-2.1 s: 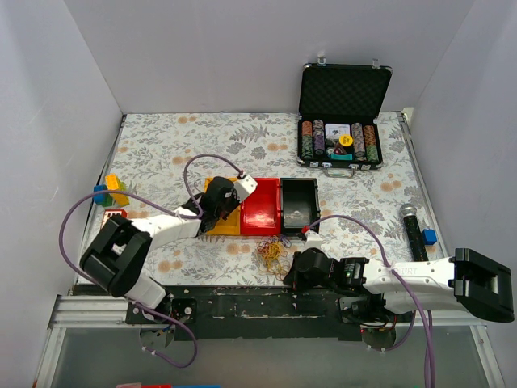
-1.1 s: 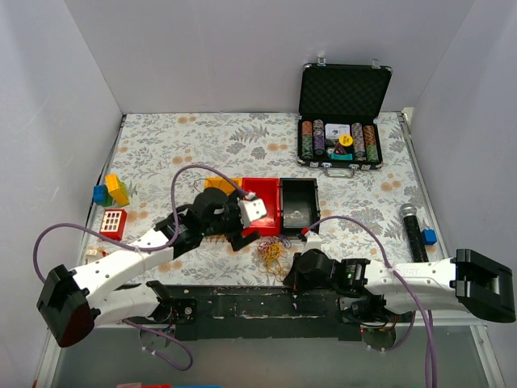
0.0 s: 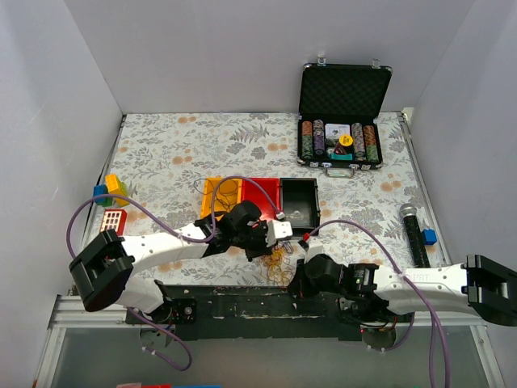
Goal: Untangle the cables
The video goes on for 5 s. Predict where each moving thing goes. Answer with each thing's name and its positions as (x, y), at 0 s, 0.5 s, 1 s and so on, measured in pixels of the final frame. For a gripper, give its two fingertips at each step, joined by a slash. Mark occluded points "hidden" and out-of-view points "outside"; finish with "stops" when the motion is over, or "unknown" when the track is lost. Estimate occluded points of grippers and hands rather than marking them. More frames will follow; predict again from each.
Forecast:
long yellow cable: (277, 262) (282, 251) (281, 240) (280, 221) (285, 245) (288, 235) (286, 235) (284, 235) (282, 232) (279, 227) (276, 225)
short yellow cable: (277, 264) (282, 255) (281, 247) (280, 233) (285, 242) (287, 236) (286, 236) (284, 235) (282, 236) (281, 240) (280, 248)
purple cable: (283, 247) (287, 240) (289, 229) (283, 207) (262, 249) (270, 241) (271, 243) (271, 245) (268, 244) (265, 242) (265, 252)
thin dark red cable: (275, 255) (279, 245) (280, 232) (277, 215) (267, 251) (276, 245) (277, 247) (275, 251) (275, 253) (274, 254) (266, 257)
robot's left gripper: (271, 252)/(272, 253) (278, 228)/(279, 229) (273, 208)/(274, 209) (276, 138)/(277, 140) (240, 126)/(244, 131) (262, 215)/(265, 234) (274, 235)/(274, 267) (283, 236)/(286, 253) (276, 228)/(277, 229) (278, 182)/(279, 183) (264, 162)/(265, 163)
robot's right gripper: (289, 287)/(289, 287) (291, 290)/(291, 290) (289, 290)/(289, 290) (285, 290)/(285, 290) (294, 284)/(294, 284) (294, 269)/(294, 269) (290, 274)/(290, 274) (285, 275)/(285, 275) (288, 279)/(288, 279) (294, 288)/(294, 288) (298, 287)/(298, 287)

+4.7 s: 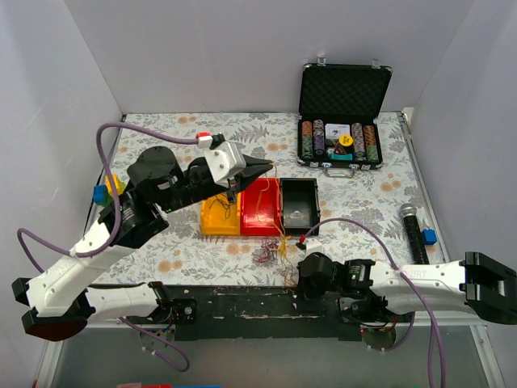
long yellow cable: (277, 224) (275, 226) (272, 232) (270, 243) (268, 254) (269, 243) (247, 206) (218, 159) (244, 175) (255, 188) (255, 189)
short yellow cable: (284, 251) (278, 247) (273, 249) (269, 262) (266, 275) (266, 289) (262, 264) (253, 224) (257, 236) (260, 242) (256, 249)
purple cable: (266, 251) (265, 252) (264, 254) (265, 256) (265, 258) (265, 260) (270, 262) (277, 265) (284, 270) (288, 272) (288, 273)
thin dark red cable: (267, 255) (265, 258) (264, 260) (263, 263) (263, 265) (263, 268) (248, 266) (232, 260) (244, 260) (240, 269) (237, 274)
robot's left gripper: (273, 163)/(274, 165) (262, 164)/(263, 166) (263, 177)/(263, 179) (268, 181)/(269, 183) (268, 169)/(269, 171) (262, 127)/(263, 129) (272, 71)/(274, 73) outside/(136, 0) (234, 79)/(236, 80) (236, 103)/(238, 105) (242, 111)/(244, 113)
robot's right gripper: (297, 291)/(297, 291) (289, 276)/(298, 273) (284, 246)/(294, 242) (275, 235)/(288, 231) (272, 248)/(285, 246) (268, 254)/(281, 252) (268, 251)/(281, 252) (279, 266)/(292, 265) (283, 253)/(295, 251) (280, 249)/(294, 245) (258, 247)/(271, 239)

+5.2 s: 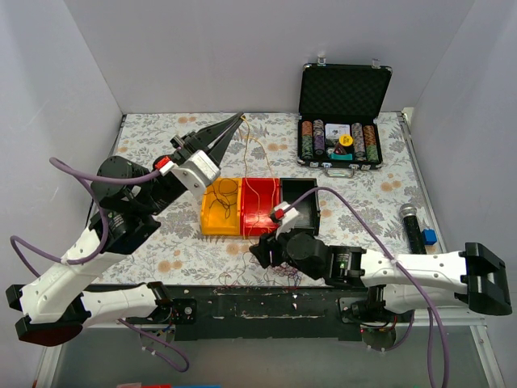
long yellow cable: (255, 188) (255, 176) (248, 153) (225, 122) (197, 94) (234, 147) (261, 174) (268, 171) (269, 167) (269, 171) (274, 176)
short yellow cable: (254, 251) hidden (269, 246) (275, 247) hidden hidden (279, 259) stops
purple cable: (288, 273) (284, 274) (281, 276) hidden hidden (291, 284) (296, 286) (293, 282) stops
thin dark red cable: (234, 274) (242, 267) (259, 259) (260, 259) (256, 265) (256, 263) (266, 252) (258, 246) stops
robot's left gripper: (244, 113)/(246, 115) (240, 100)/(242, 102) (218, 61)/(221, 63) (171, 17)/(174, 18) outside (229, 76)/(232, 77) (249, 98)/(251, 100) (255, 93)/(257, 94) (254, 90)/(256, 91) (256, 90)/(258, 91) (262, 104)/(264, 106)
robot's right gripper: (250, 247)/(262, 238) (243, 250)/(248, 246) (261, 272)/(266, 269) (261, 275)/(268, 271) (260, 276)/(270, 271) (266, 265)/(274, 259) (280, 260)/(285, 257) (287, 275)/(289, 273) (289, 278)/(290, 277) stops

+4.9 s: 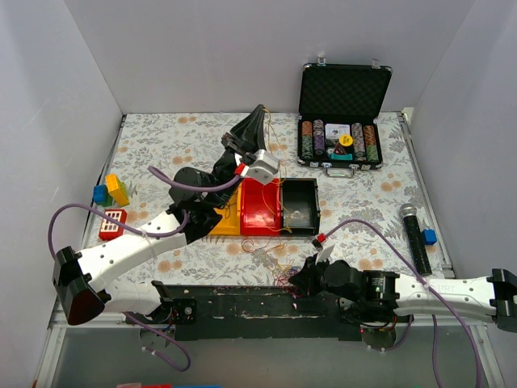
long yellow cable: (276, 178) (263, 168) (263, 172) (270, 185) (267, 192) (264, 199) (263, 203) stops
robot's left gripper: (263, 105)/(264, 106) (245, 87)/(247, 88) (254, 100)/(255, 101) (264, 114)/(265, 115) (248, 123)/(249, 124) (246, 147)/(247, 148) (270, 183)/(270, 184) (276, 195)/(276, 197) (270, 190)/(270, 191) (265, 194)/(265, 195) (263, 176)/(267, 192)

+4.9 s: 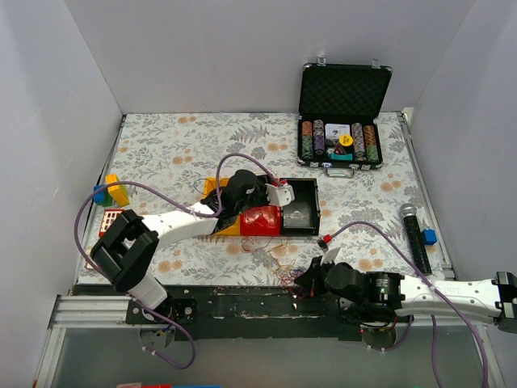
short yellow cable: (277, 260) (277, 260) (277, 260) (277, 260) (278, 260) (279, 253) (284, 229) (273, 219) (271, 225) stops
thin dark red cable: (258, 246) (258, 246) (258, 246) (258, 246) (259, 246) (270, 244) (271, 230) (269, 236) (268, 244) (267, 245) (269, 241)
robot's left gripper: (263, 179)/(266, 190) (261, 181)/(266, 202) (278, 233)/(276, 255) (286, 236)/(287, 248) (289, 243)/(290, 250) (293, 232)/(293, 233) (286, 204)/(286, 206) (281, 186)/(282, 189) (279, 199)/(280, 203) stops
robot's right gripper: (295, 280)/(295, 280) (295, 278)/(295, 278) (295, 274)/(295, 274) (296, 276)/(296, 276) (296, 278)/(296, 278) (296, 281)/(296, 281) (295, 281)/(295, 281) (295, 279)/(295, 279) (284, 250)/(293, 245) (275, 247)/(289, 236) (269, 241)/(269, 241)

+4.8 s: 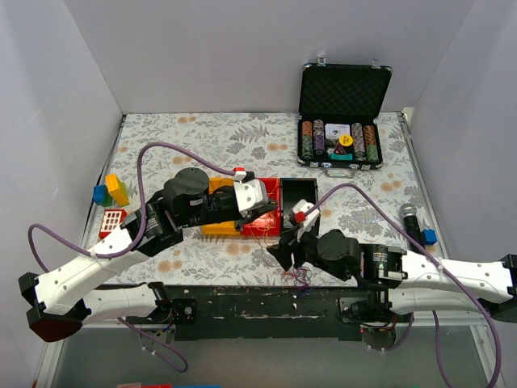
short yellow cable: (268, 228) (283, 225) (291, 219) (281, 208) (270, 210) (270, 215) (269, 198) (269, 184) stops
thin dark red cable: (266, 245) (275, 233) (279, 238) (276, 234) (268, 238) (263, 251) (264, 234) (268, 218) (271, 221) (283, 242) (276, 254)
robot's left gripper: (278, 204)/(279, 207) (275, 200)/(276, 203) (262, 220)/(263, 225) (254, 212)/(264, 247) (265, 193)/(277, 230) (274, 216)/(275, 225) (278, 197)/(279, 199) (279, 178)/(280, 181) (281, 180)/(282, 185) (282, 184)/(282, 189) (282, 185)/(283, 190)
robot's right gripper: (267, 247)/(278, 235) (285, 239)/(285, 239) (309, 225)/(309, 225) (296, 215)/(296, 215) (274, 220)/(274, 220) (270, 219)/(270, 219) (281, 226)/(301, 210) (274, 226)/(297, 211) (266, 208)/(289, 194) (269, 205)/(290, 192) (262, 216)/(278, 202)

